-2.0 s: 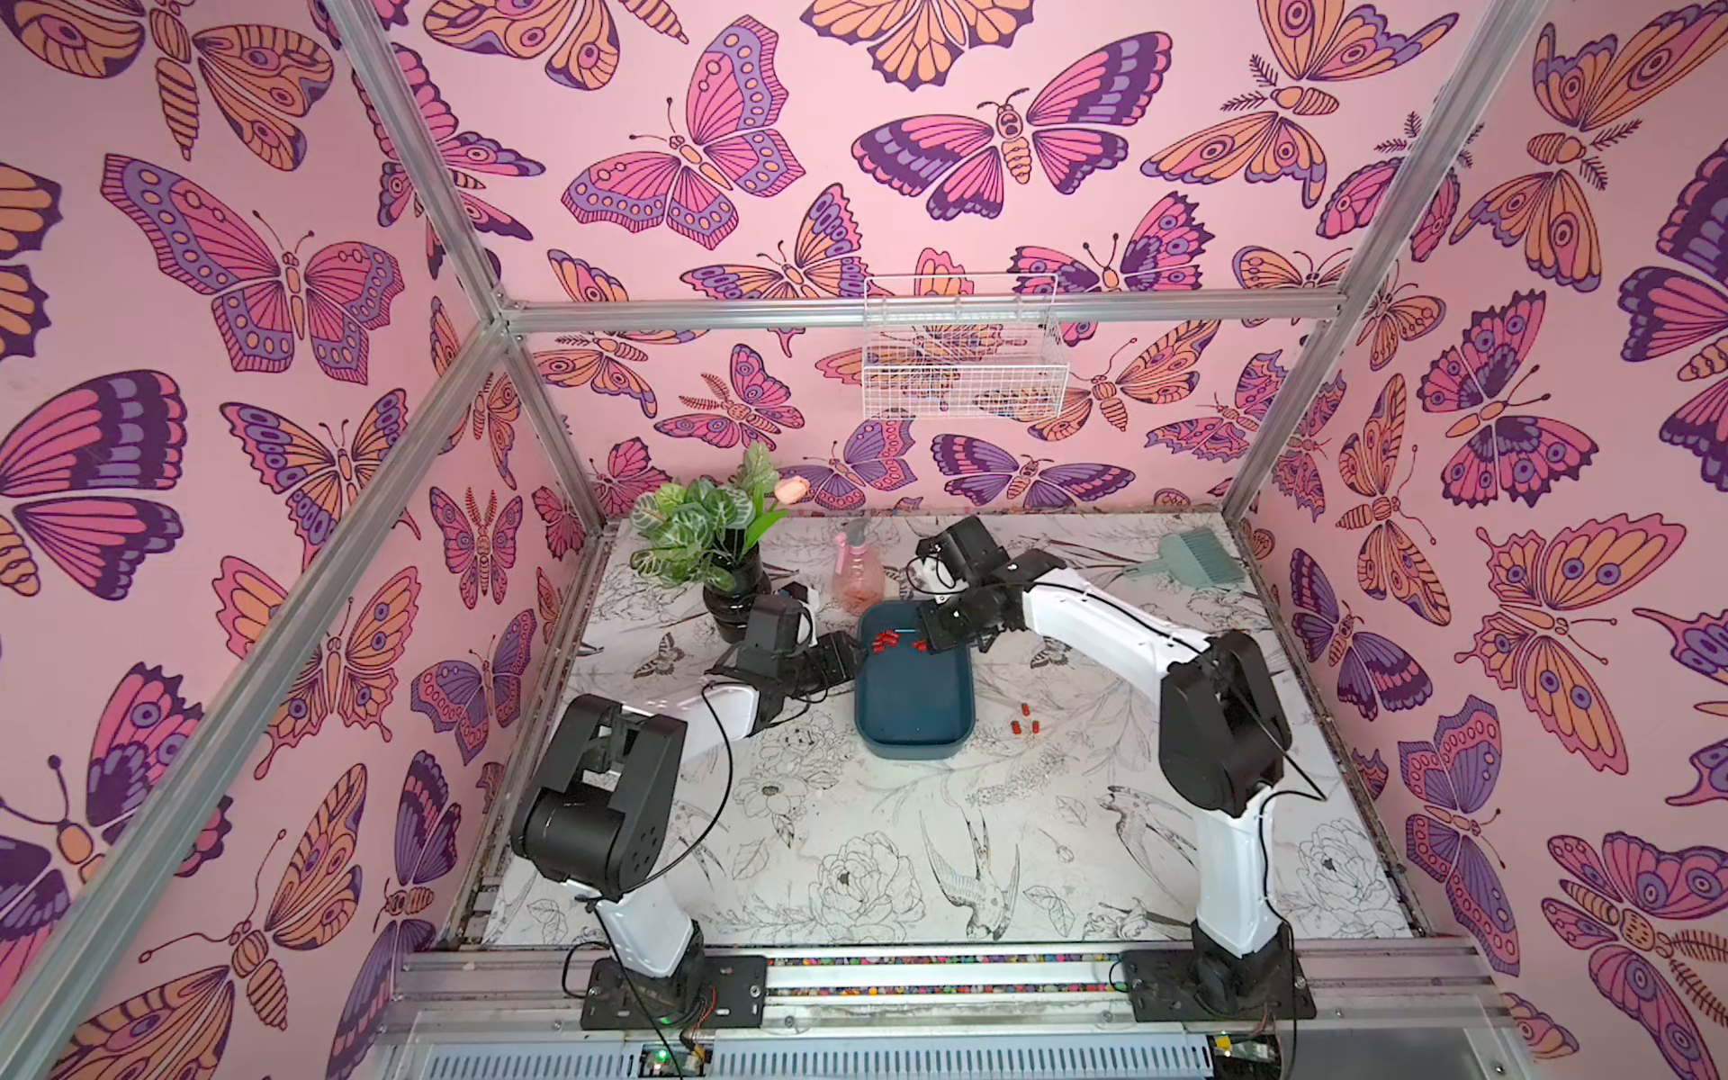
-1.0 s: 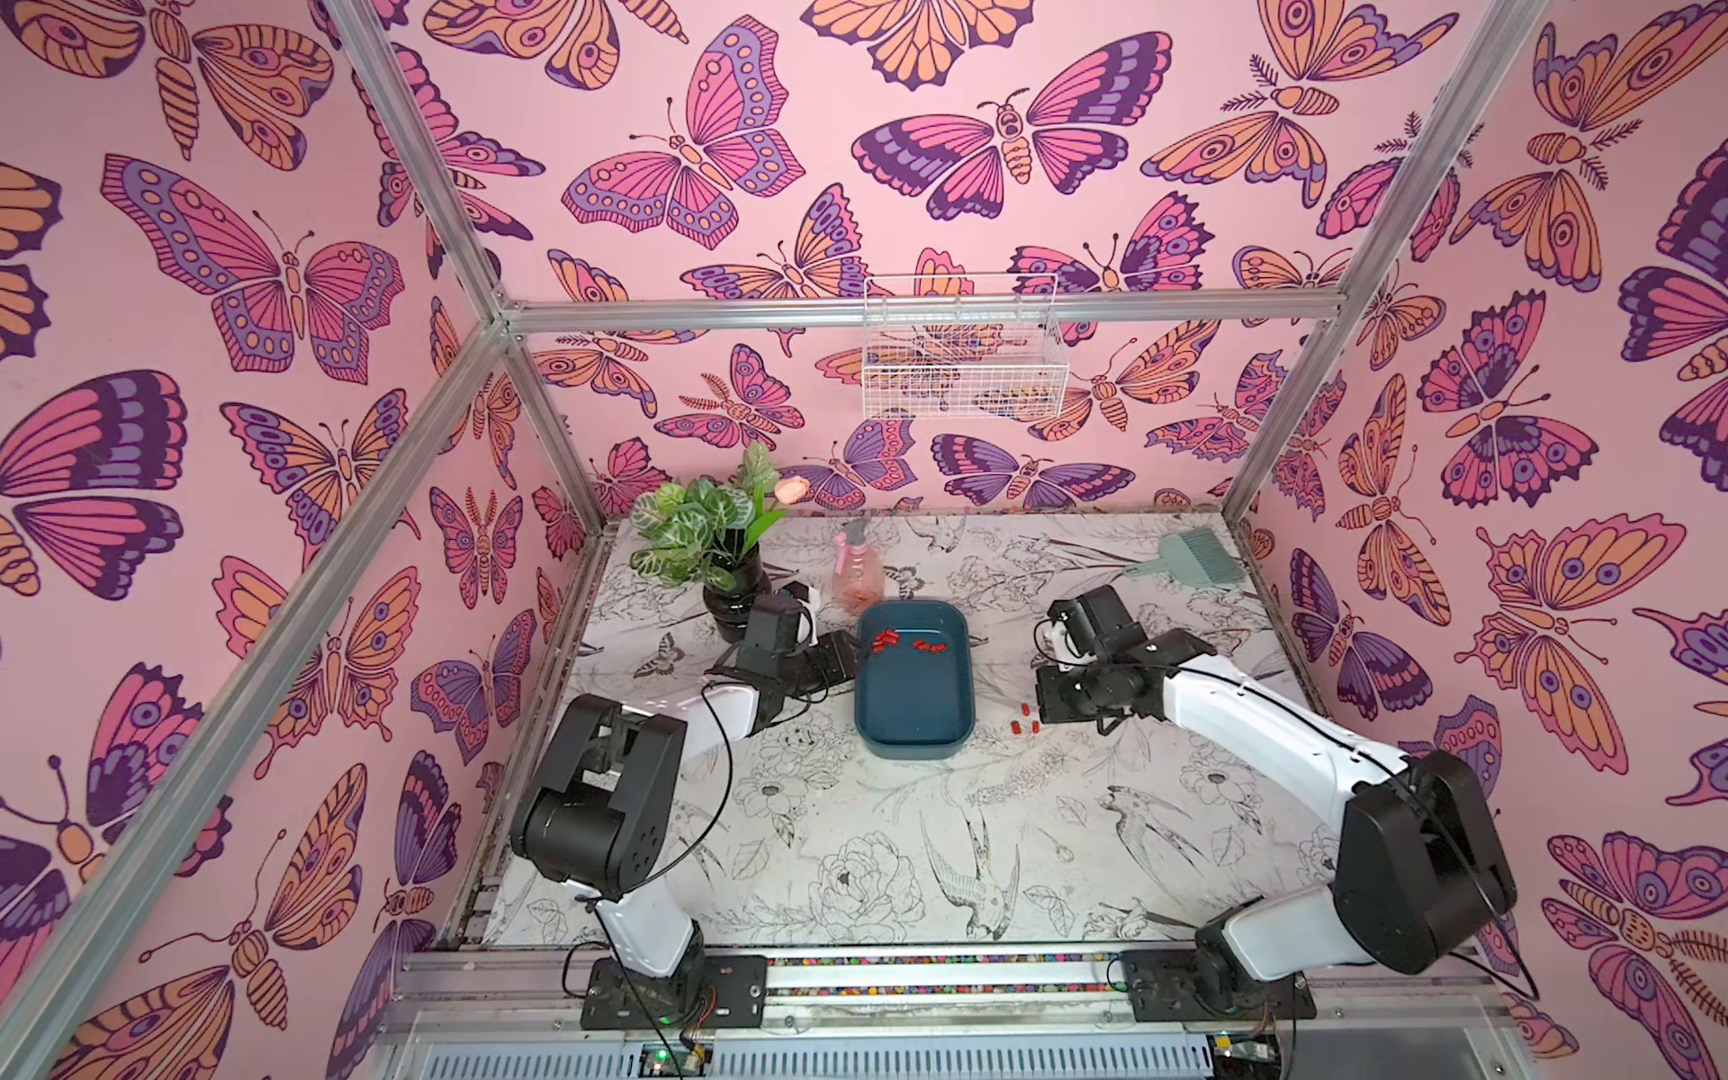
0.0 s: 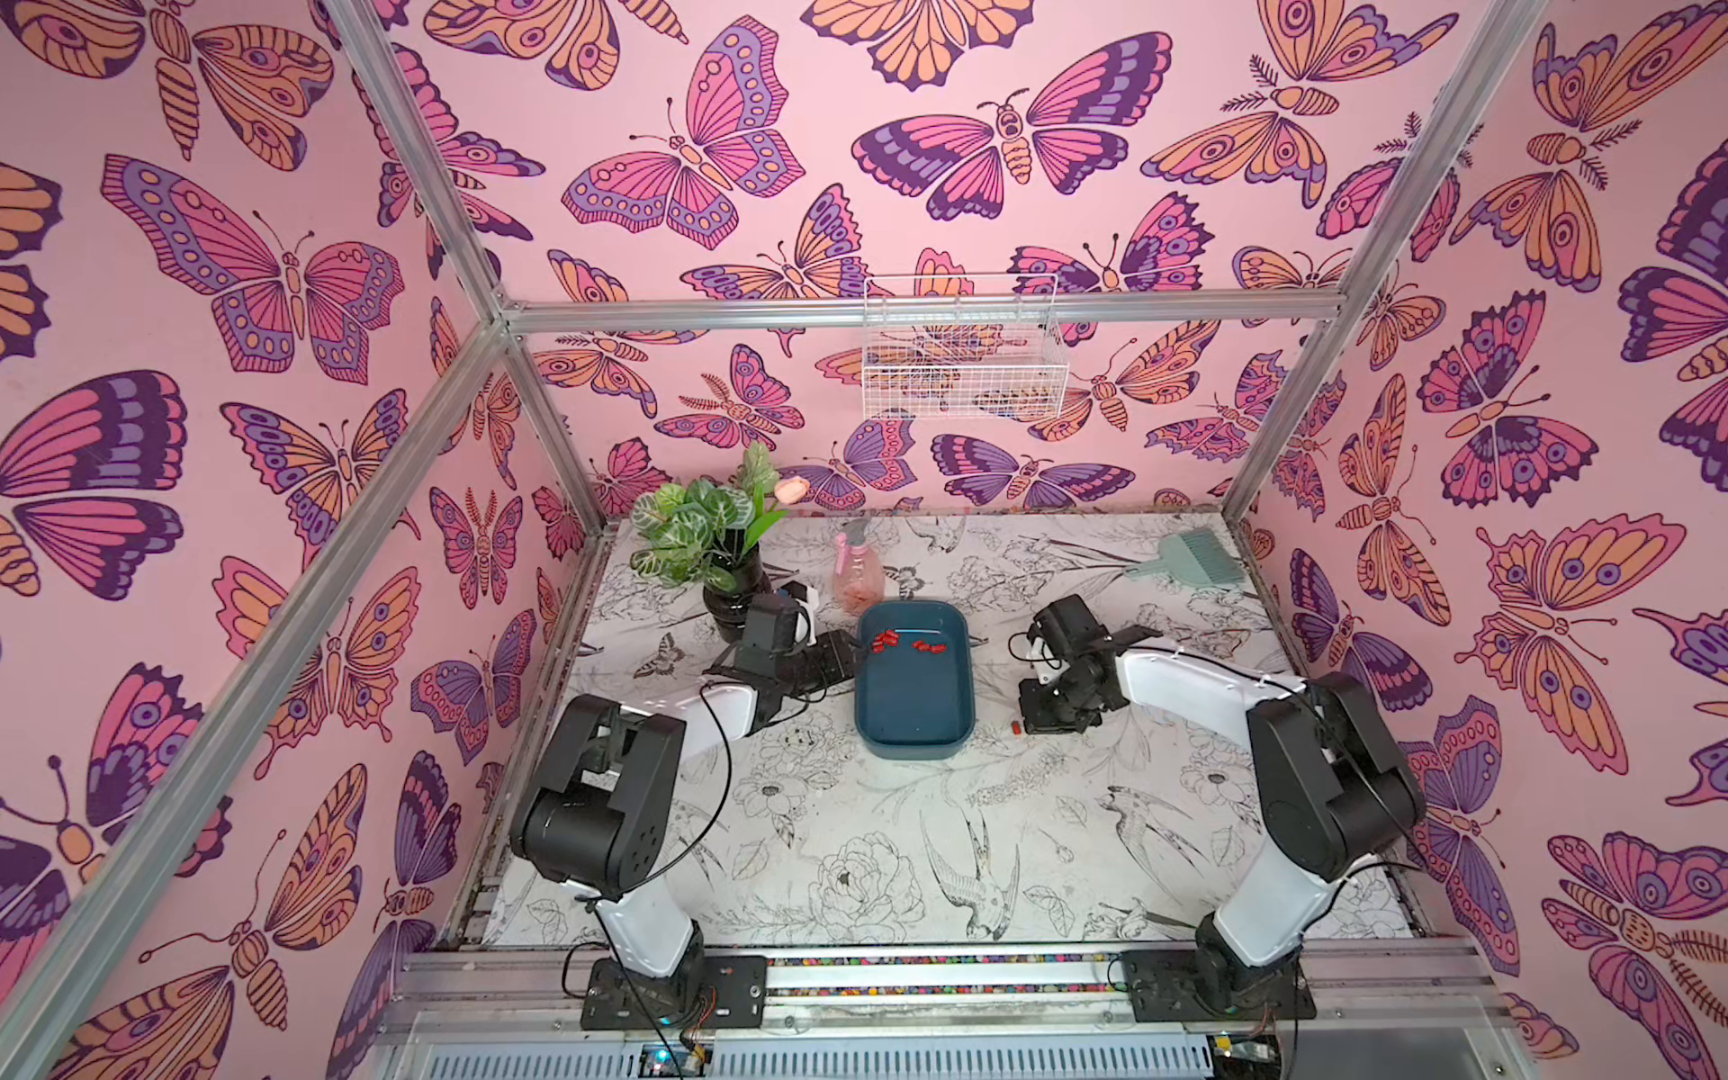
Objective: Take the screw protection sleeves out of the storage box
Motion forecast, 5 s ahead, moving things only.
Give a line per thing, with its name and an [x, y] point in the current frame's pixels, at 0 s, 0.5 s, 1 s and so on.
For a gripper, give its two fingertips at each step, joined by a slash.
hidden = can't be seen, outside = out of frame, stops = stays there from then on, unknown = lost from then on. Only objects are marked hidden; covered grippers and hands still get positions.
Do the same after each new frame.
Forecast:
robot's right gripper: [1029, 725]/[1029, 725] [1023, 725]/[1030, 724] [1022, 709]/[1035, 708] [1018, 724]/[1038, 723] [1014, 713]/[1040, 710] [998, 663]/[1020, 661] [917, 624]/[933, 621] [896, 635]/[907, 633] [886, 641]/[898, 638] stops

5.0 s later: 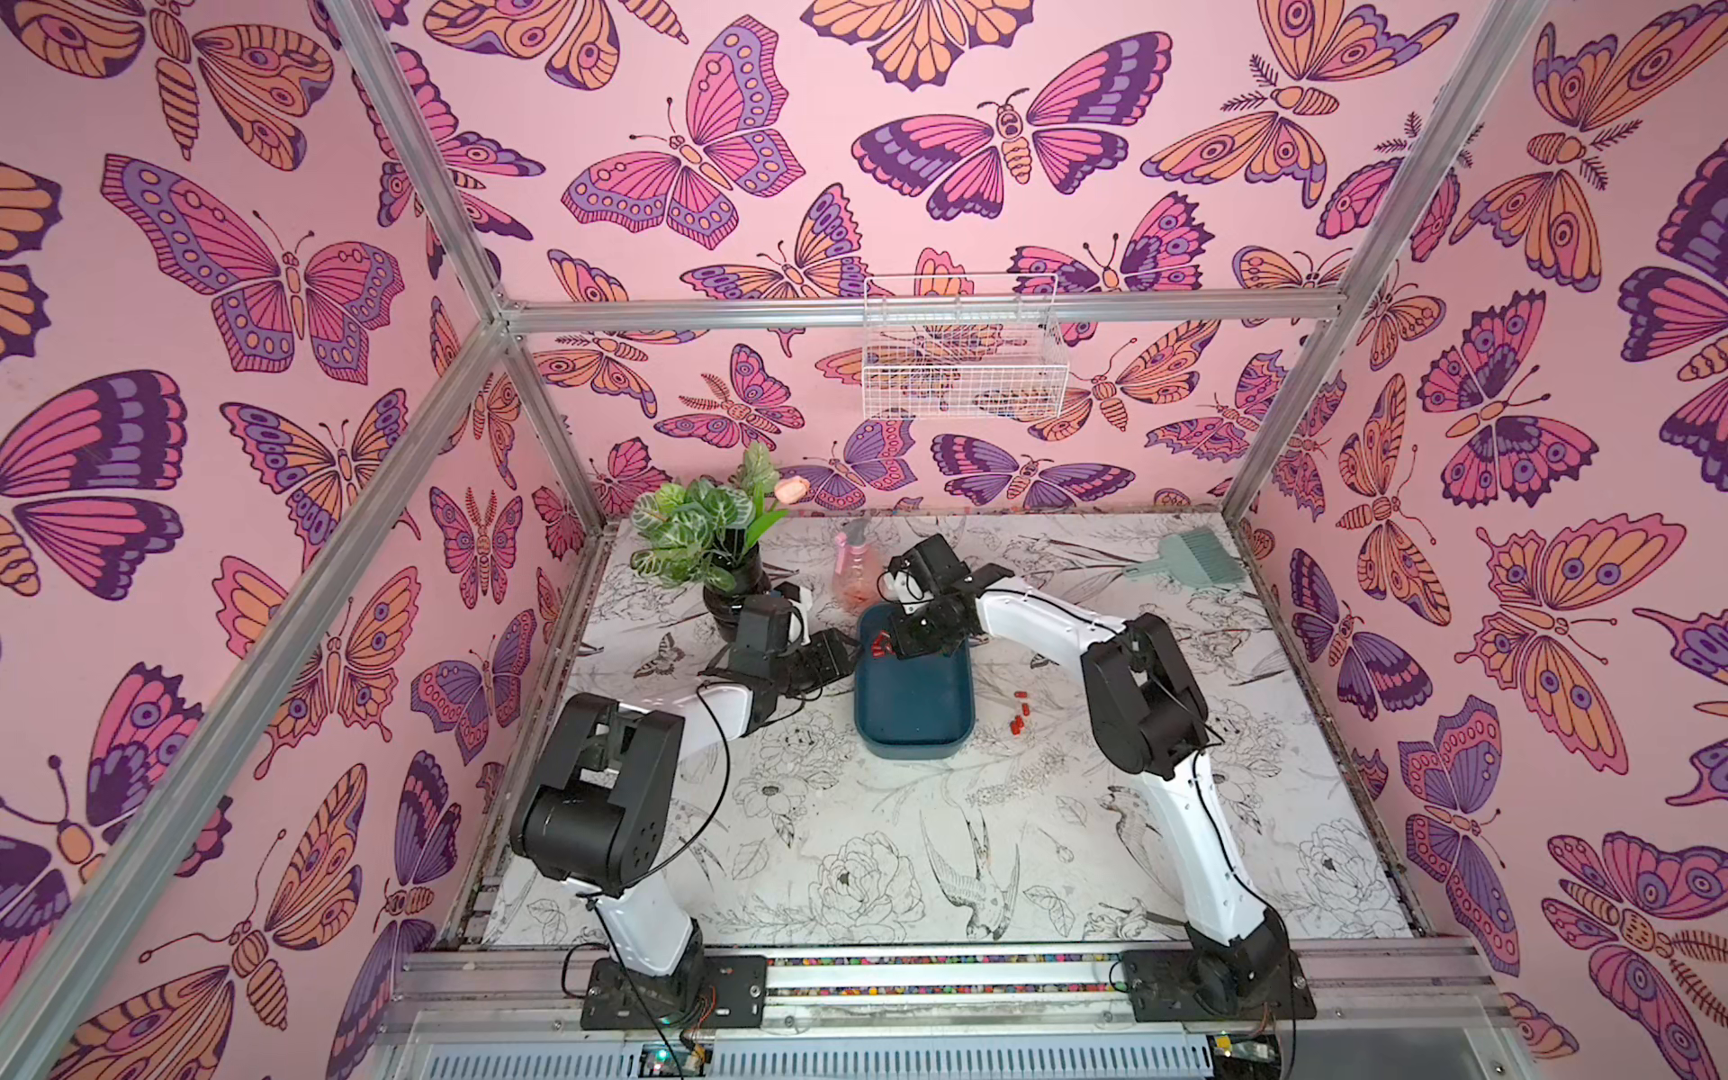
robot's right gripper: [891, 647]/[893, 646] [902, 635]/[903, 635] [940, 643]/[941, 643] [1007, 684]/[1009, 684] [1035, 702]/[1035, 702] [1038, 712]/[1039, 712] [1035, 717]/[1043, 716] [1036, 705]/[1053, 705] [996, 653]/[1014, 651] [904, 640]/[919, 637] [876, 659]/[890, 655]

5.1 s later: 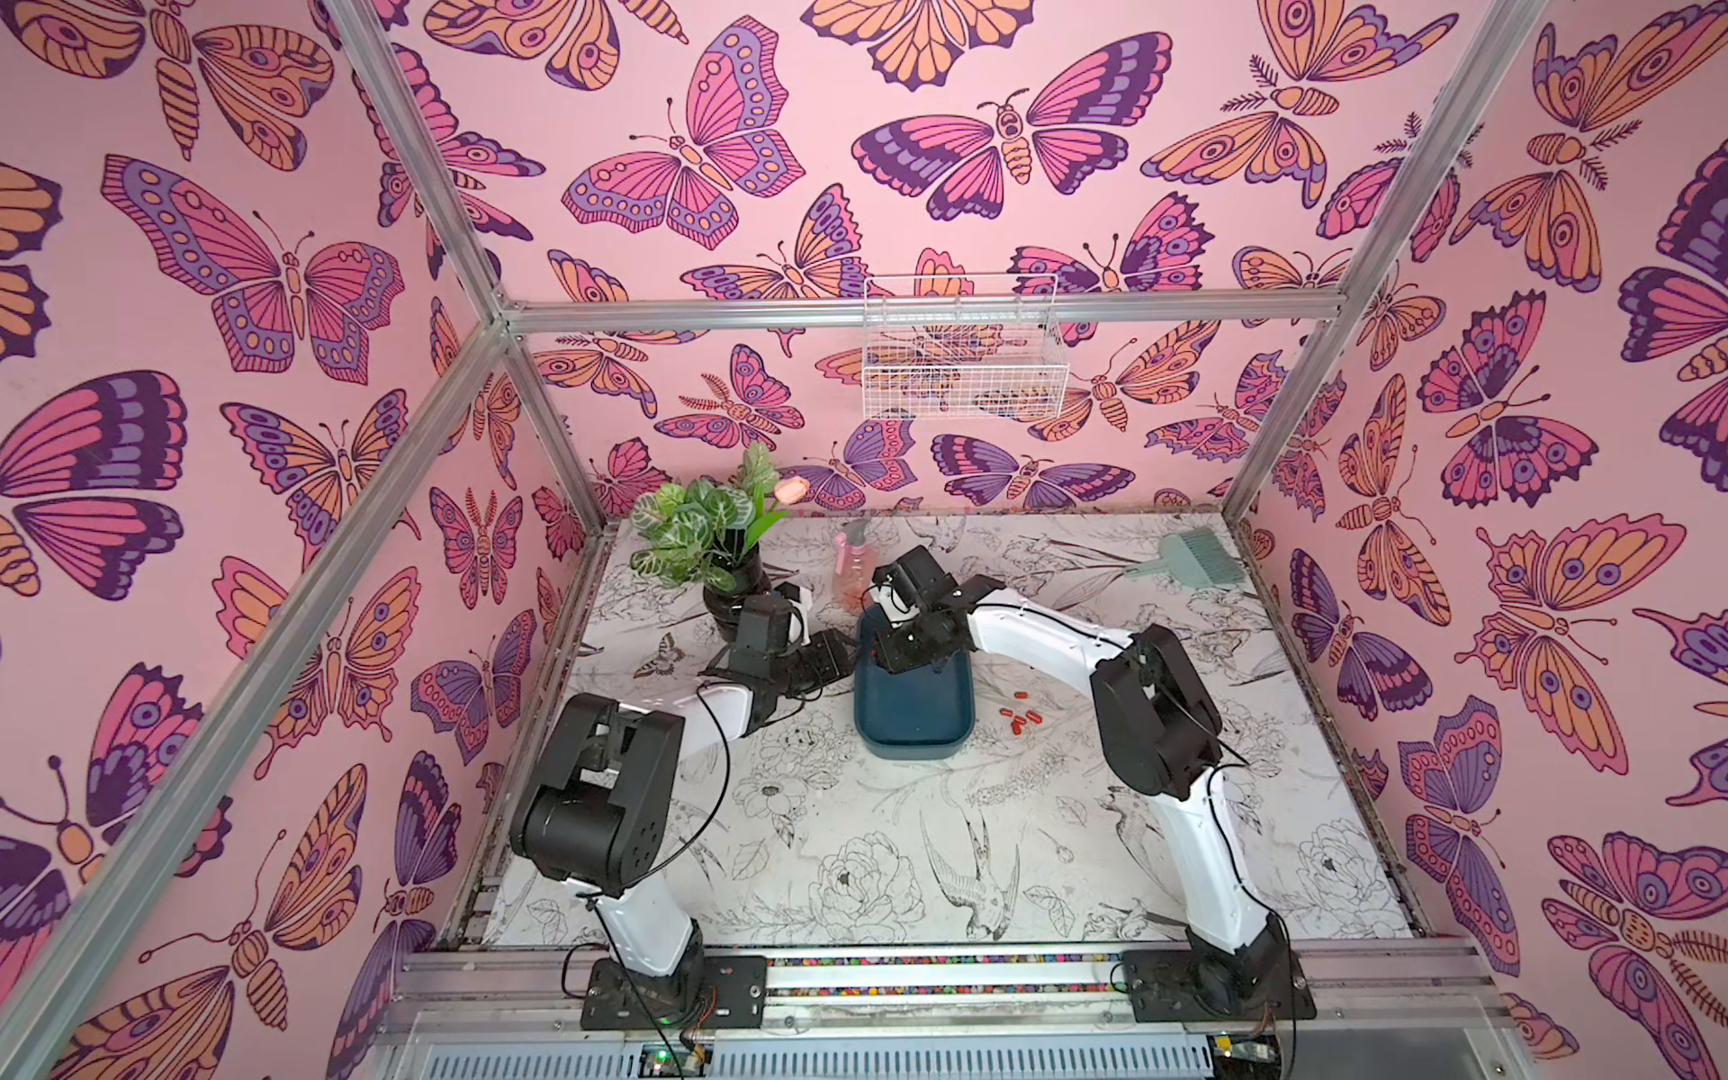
small red sleeve: [877, 656] hidden hidden hidden hidden hidden hidden hidden [1025, 754] stops
robot's right gripper: [875, 661]/[890, 657] [871, 661]/[887, 657] [868, 657]/[883, 653] [871, 655]/[877, 654] [884, 655]/[886, 654] [892, 656]/[893, 656] [935, 637]/[936, 637] [1006, 670]/[1006, 670] [1036, 696]/[1037, 696] [1033, 733]/[1046, 732] [1025, 731]/[1053, 729]

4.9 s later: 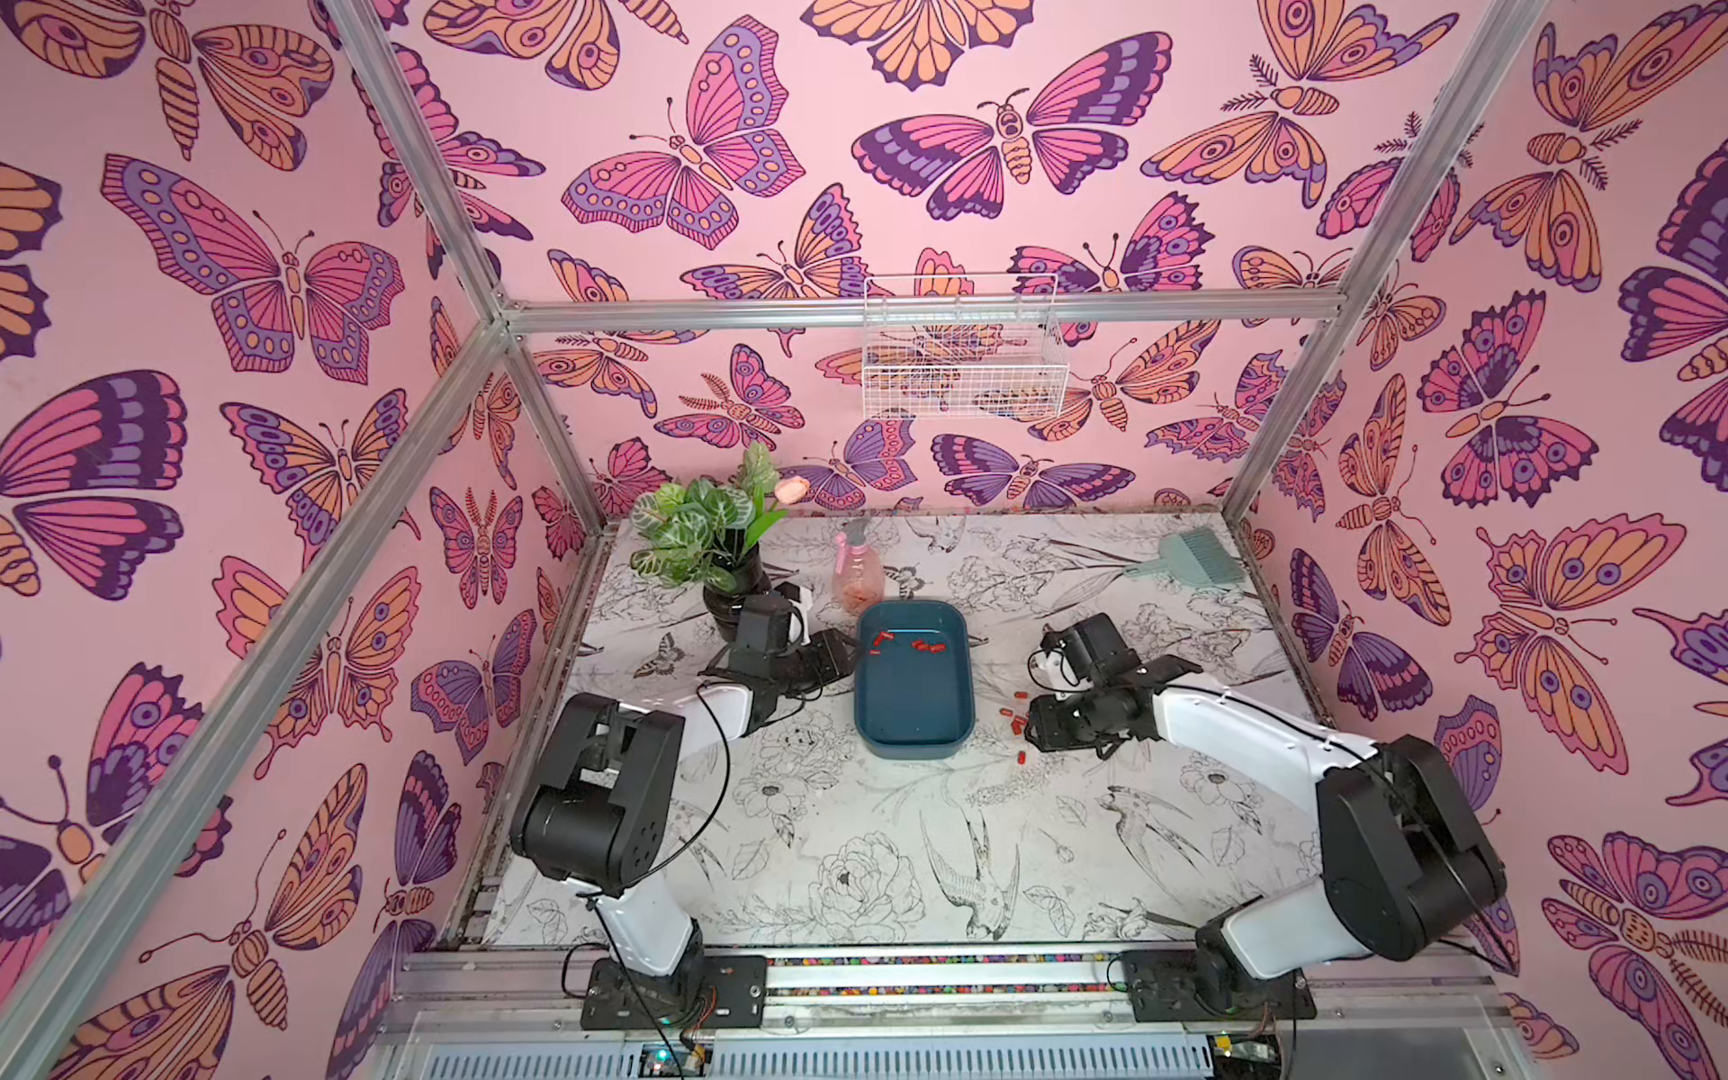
robot's right gripper: [1026, 735]/[1052, 734] [1021, 705]/[1051, 703] [941, 635]/[964, 631] [889, 639]/[904, 636] [880, 646]/[892, 643] [876, 663]/[888, 660] [868, 655]/[879, 652] [864, 649]/[876, 646] [869, 646]/[870, 646] [886, 657]/[887, 657] [874, 651]/[889, 647]

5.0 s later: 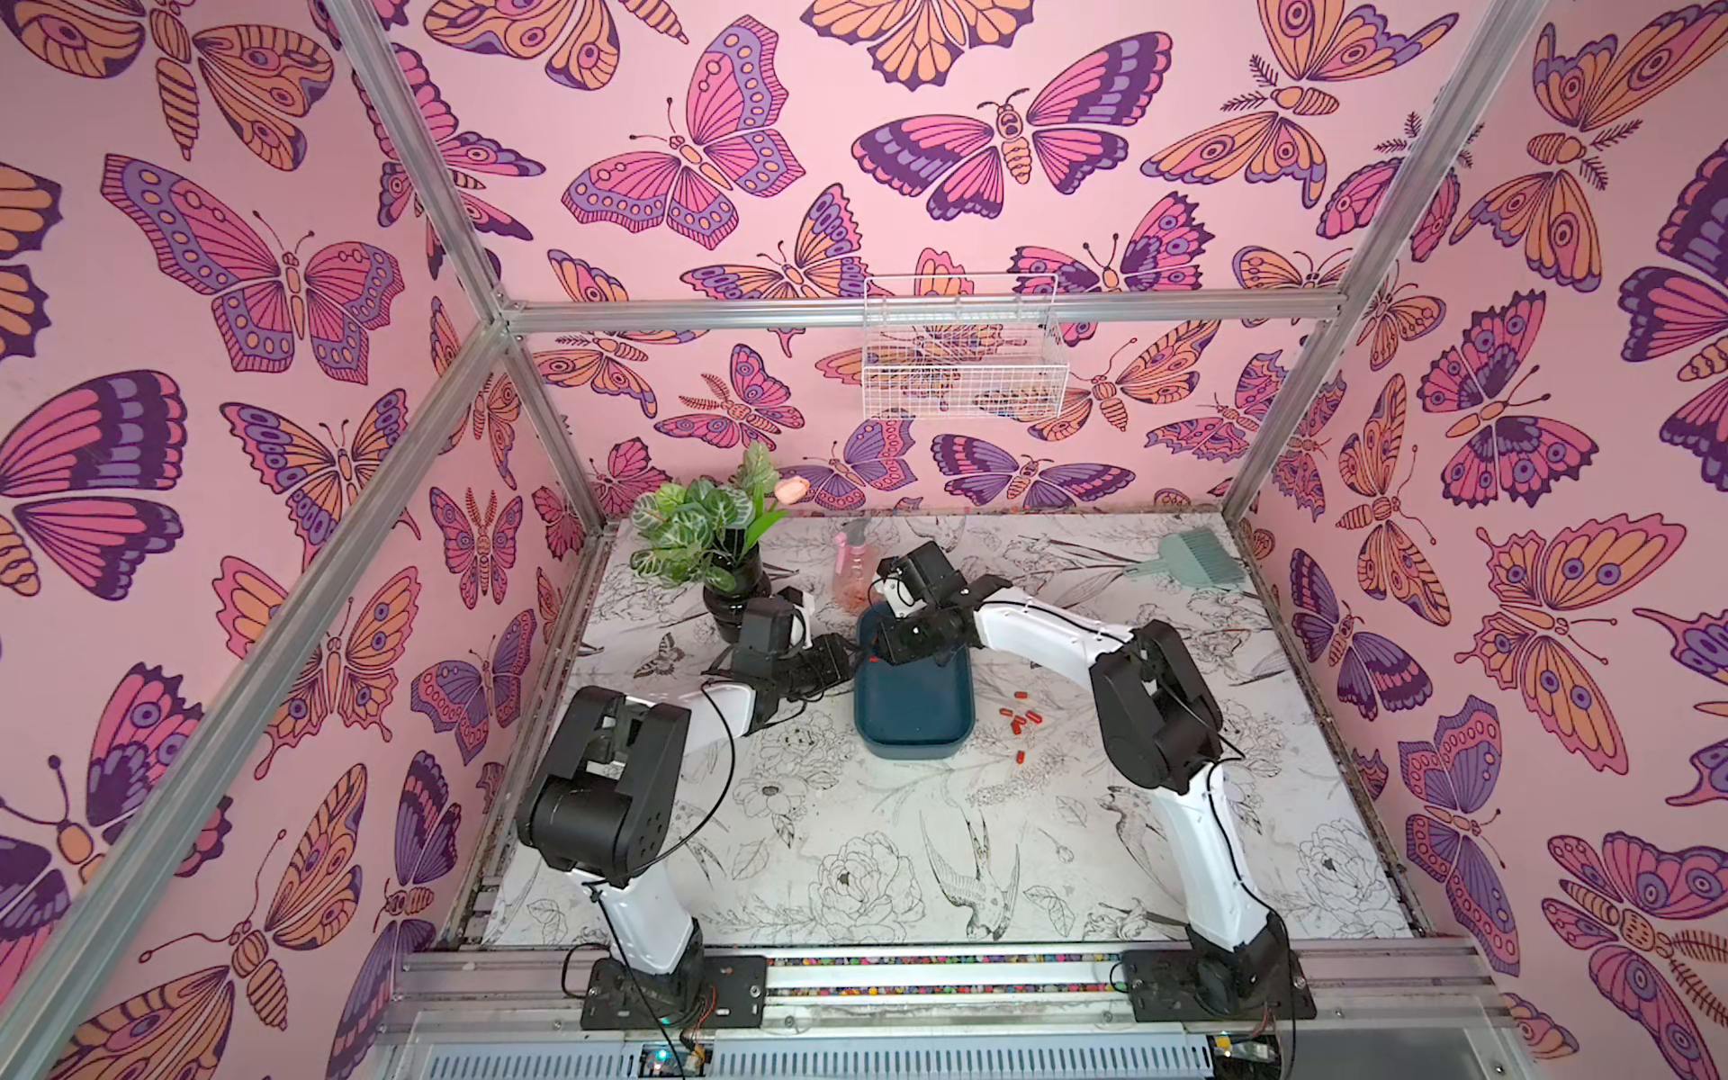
robot's right gripper: [874, 651]/[889, 647] [871, 657]/[885, 652] [864, 661]/[879, 655] [866, 655]/[869, 654] [874, 661]/[875, 660] [903, 660]/[904, 660] [979, 667]/[980, 667] [1022, 705]/[1023, 705] [1032, 726]/[1033, 726] stops

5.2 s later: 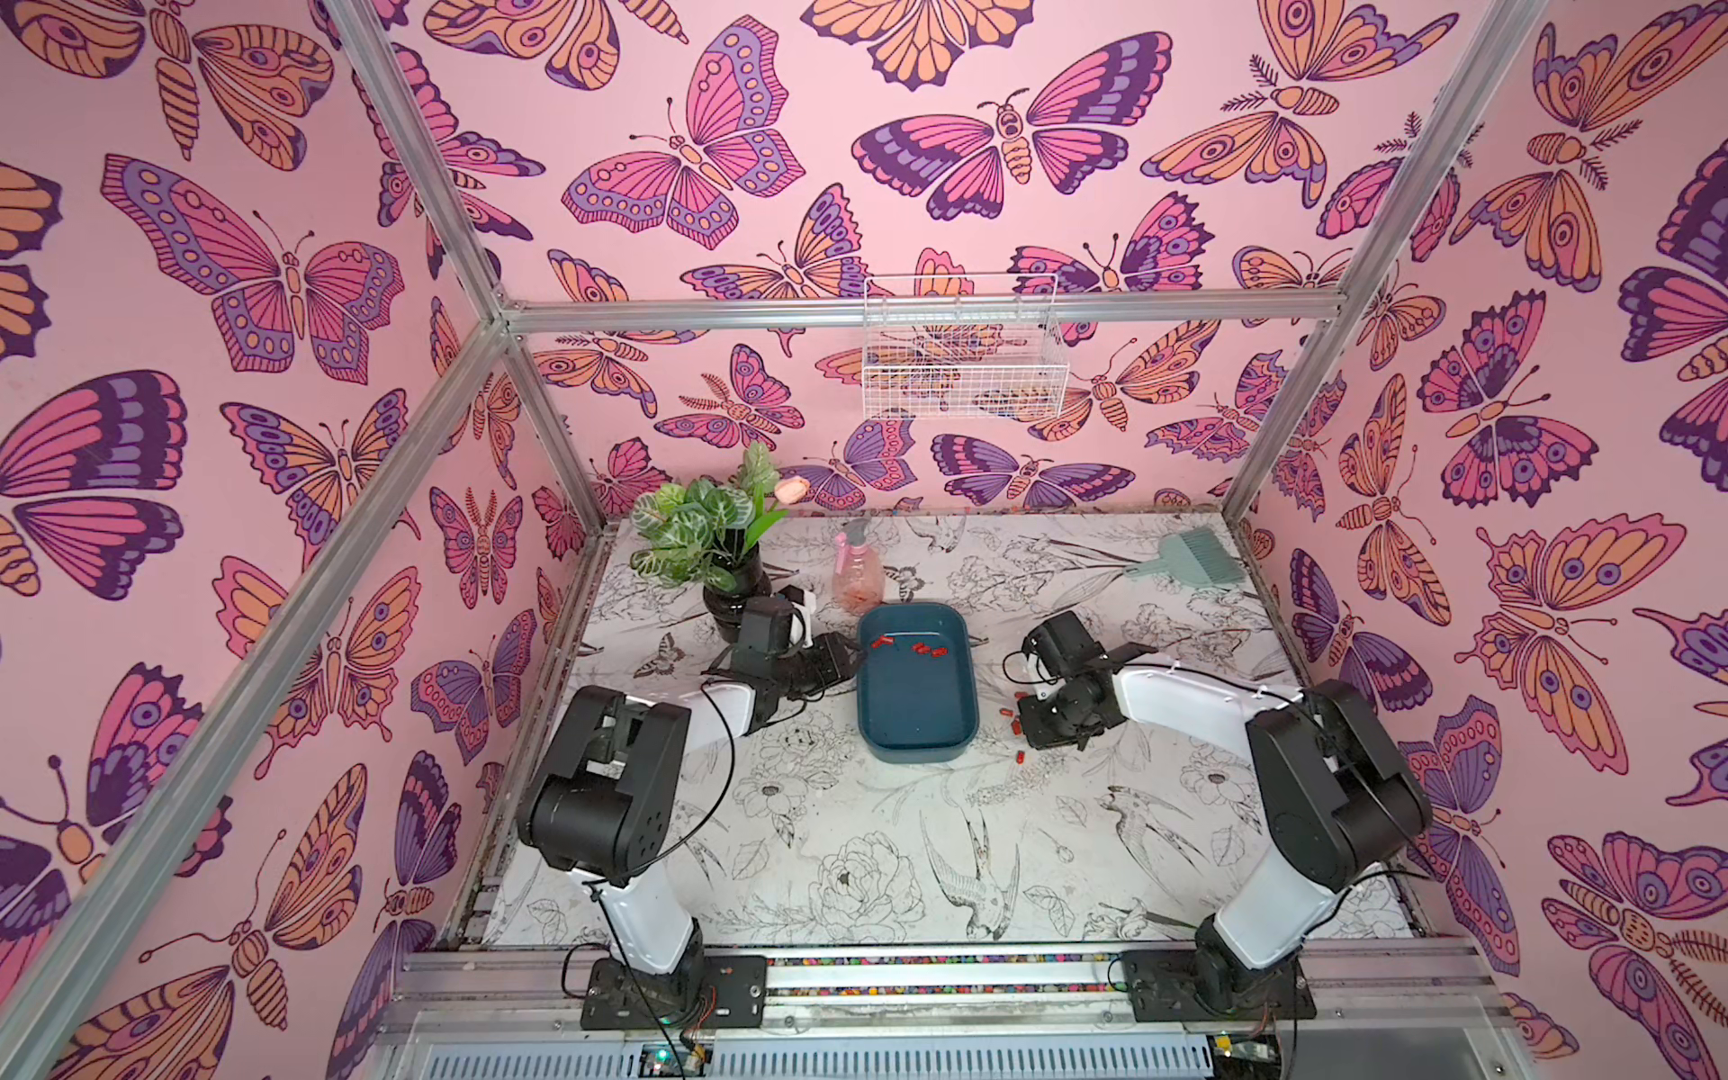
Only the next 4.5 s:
robot's right gripper: [1027, 737]/[1039, 735] [1031, 703]/[1057, 699] [1003, 667]/[1029, 661] [937, 653]/[953, 648] [897, 632]/[910, 628] [880, 636]/[890, 633] stops

